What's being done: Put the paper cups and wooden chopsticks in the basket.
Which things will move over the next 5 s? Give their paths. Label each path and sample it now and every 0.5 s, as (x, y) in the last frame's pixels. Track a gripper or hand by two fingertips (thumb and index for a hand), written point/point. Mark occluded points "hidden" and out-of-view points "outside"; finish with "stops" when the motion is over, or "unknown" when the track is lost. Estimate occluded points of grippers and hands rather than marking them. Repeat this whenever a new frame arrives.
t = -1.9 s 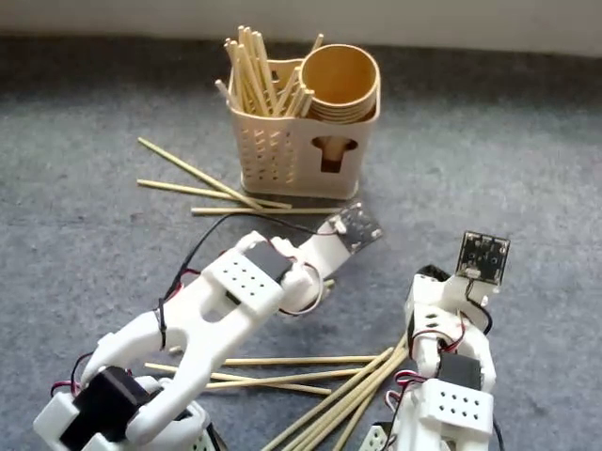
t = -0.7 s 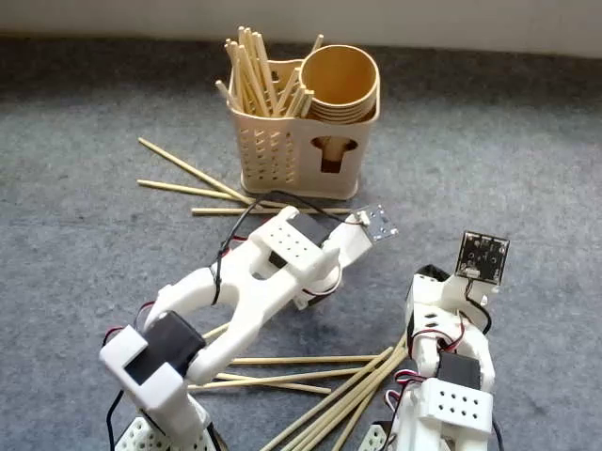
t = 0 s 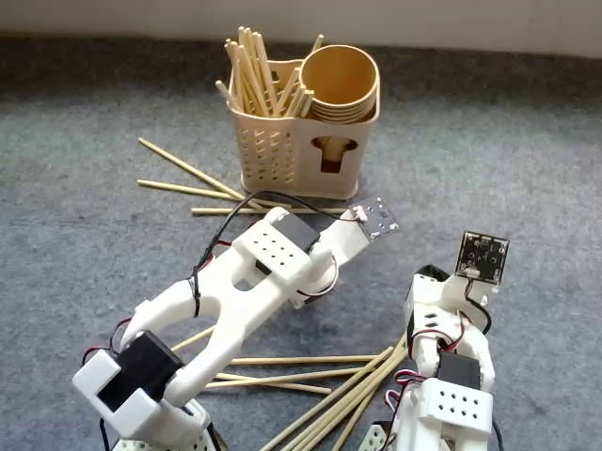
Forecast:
wooden chopstick: (246, 316) (241, 317) (246, 302) hidden (258, 184) (267, 138) hidden hidden hidden hidden hidden
left gripper: (300, 288)/(305, 293) (303, 283)/(308, 288) (312, 272)/(317, 278) (299, 225)/(304, 230) (289, 154)/(295, 159) (285, 89)/(295, 94) (259, 46)/(271, 50) (217, 17)/(228, 19) (201, 10)/(212, 10) (223, 34)/(236, 35) (245, 58)/(261, 59)

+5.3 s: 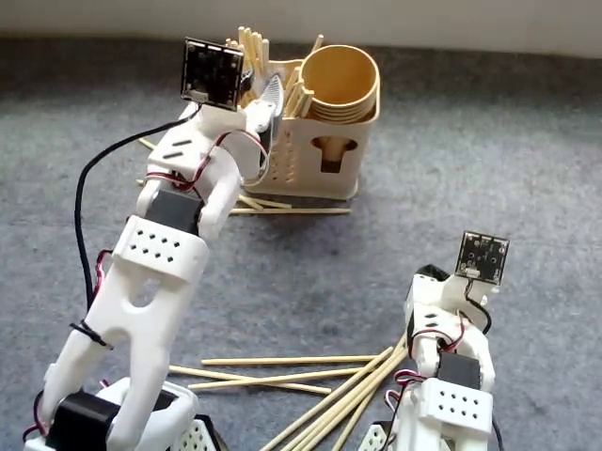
wooden chopstick: (266, 101) (269, 111) stops
left gripper: (259, 72)/(276, 74) (263, 90)/(280, 93) (269, 130)/(283, 134) (275, 170)/(285, 174) (309, 281)/(316, 287) (333, 353)/(339, 360) (351, 393)/(357, 403) (352, 390)/(358, 399) (342, 383)/(348, 393) (320, 374)/(327, 383) (299, 365)/(305, 373)
right gripper: (427, 268)/(433, 267) (426, 260)/(432, 259) (428, 262)/(433, 261) (430, 263)/(435, 262) (440, 274)/(445, 274) (456, 279)/(461, 279) (460, 279)/(466, 279) (460, 279)/(466, 279) (459, 279)/(465, 279) (456, 278)/(462, 278) (453, 276)/(459, 276)

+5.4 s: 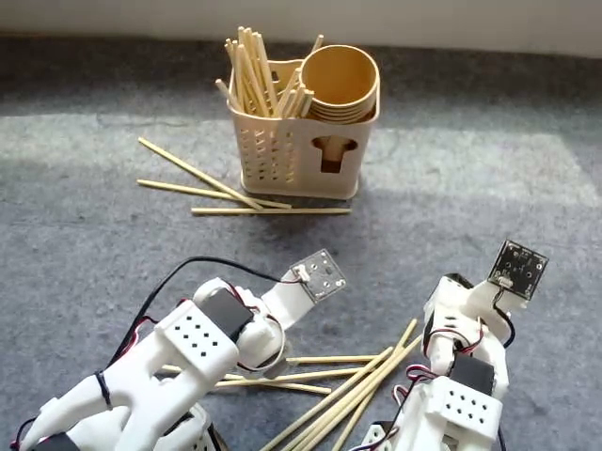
wooden chopstick: (291, 360) (284, 324) (278, 288) (273, 276) stops
wooden chopstick: (279, 379) (286, 361) (293, 344) (295, 337) (295, 337) (295, 337) (295, 337) (295, 337) (295, 335) (296, 336) (297, 340)
wooden chopstick: (239, 379) (237, 362) (236, 346) (235, 339) (235, 339) (235, 339) (235, 339) (235, 339) (235, 337) (235, 340) (236, 346)
left gripper: (281, 357)/(288, 365) (272, 326)/(279, 333) (263, 295)/(270, 302) (258, 283)/(268, 291) (249, 302)/(262, 312) (242, 329)/(256, 341) (250, 326)/(265, 339) (257, 327)/(270, 342) (252, 328)/(264, 344) (253, 331)/(264, 348) (254, 337)/(264, 353)

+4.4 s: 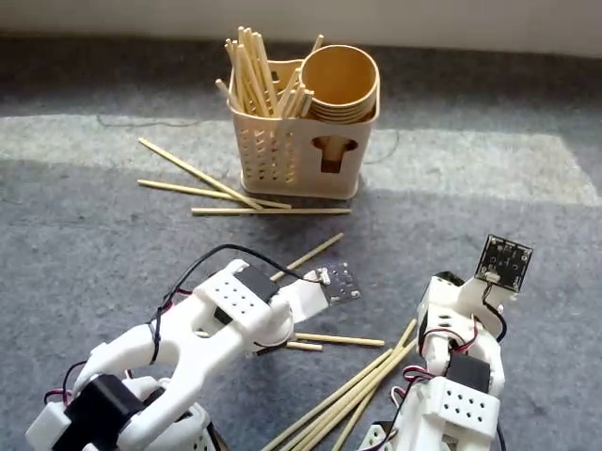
wooden chopstick: (295, 335) (297, 340) (297, 342) (297, 339) (297, 325) (300, 313) (298, 258) (291, 189) (283, 118) (275, 65) (264, 83)
wooden chopstick: (234, 338) (236, 345) (237, 349) (236, 343) (235, 342) hidden hidden hidden hidden (263, 109) (260, 115)
left gripper: (253, 330)/(264, 347) (254, 336)/(264, 352) (254, 339)/(263, 355) (254, 335)/(262, 349) (257, 330)/(262, 339) (263, 323)/(268, 331) (258, 281)/(265, 288) (259, 199)/(270, 204) (261, 111)/(278, 111) (262, 41)/(283, 39) (253, 49)/(276, 49)

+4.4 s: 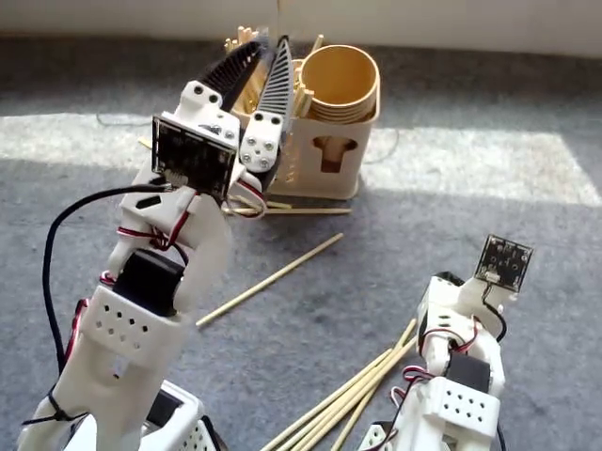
wooden chopstick: (277, 61) (266, 79) (256, 98) (255, 111) (258, 118) stops
wooden chopstick: (263, 108) (260, 114) (257, 120) (257, 125) stops
left gripper: (263, 39)/(285, 37) (255, 47)/(277, 47) (246, 55)/(269, 58) (216, 59)/(233, 62) (173, 73)/(181, 76) (141, 139)/(146, 140) (127, 184)/(133, 184) (145, 225)/(150, 225) (149, 287)/(154, 287) (150, 324)/(156, 324) (150, 324)/(156, 324)
right gripper: (443, 273)/(449, 273) (440, 273)/(446, 272) (437, 272)/(442, 271) (435, 272)/(441, 271) (435, 272)/(441, 271) (435, 272)/(441, 271) (435, 272)/(441, 271) (435, 272)/(441, 271) (435, 272)/(441, 271) (434, 272)/(439, 271) (430, 271)/(436, 270)

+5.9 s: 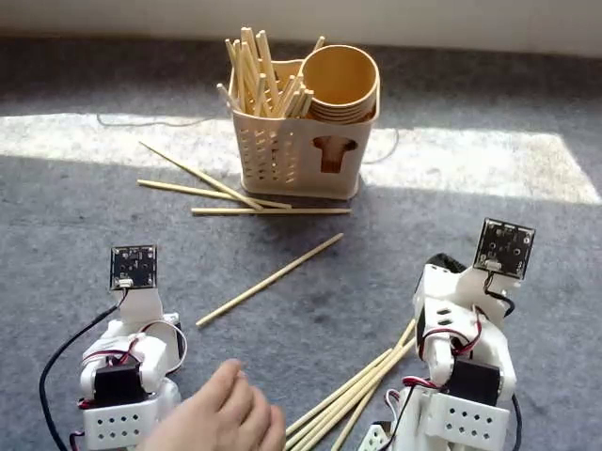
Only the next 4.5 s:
wooden chopstick: (322, 405) (315, 395) (305, 340) (295, 259) stops
wooden chopstick: (331, 412) (313, 404) (293, 357) (280, 288) stops
wooden chopstick: (327, 422) (313, 411) (297, 365) (286, 300) stops
wooden chopstick: (357, 399) (351, 382) (348, 335) (352, 275) stops
wooden chopstick: (370, 395) (353, 378) (339, 330) (334, 268) stops
right gripper: (437, 256)/(443, 255) (442, 257)/(448, 256) (446, 255)/(451, 254) (445, 251)/(451, 250) (417, 247)/(422, 245) (381, 260)/(387, 258) (377, 264)/(386, 262) (378, 257)/(391, 255) (385, 250)/(401, 253) (392, 245)/(409, 252)
human hand: (278, 449)/(277, 412) (323, 416)/(318, 377) outside outside outside outside outside outside outside outside

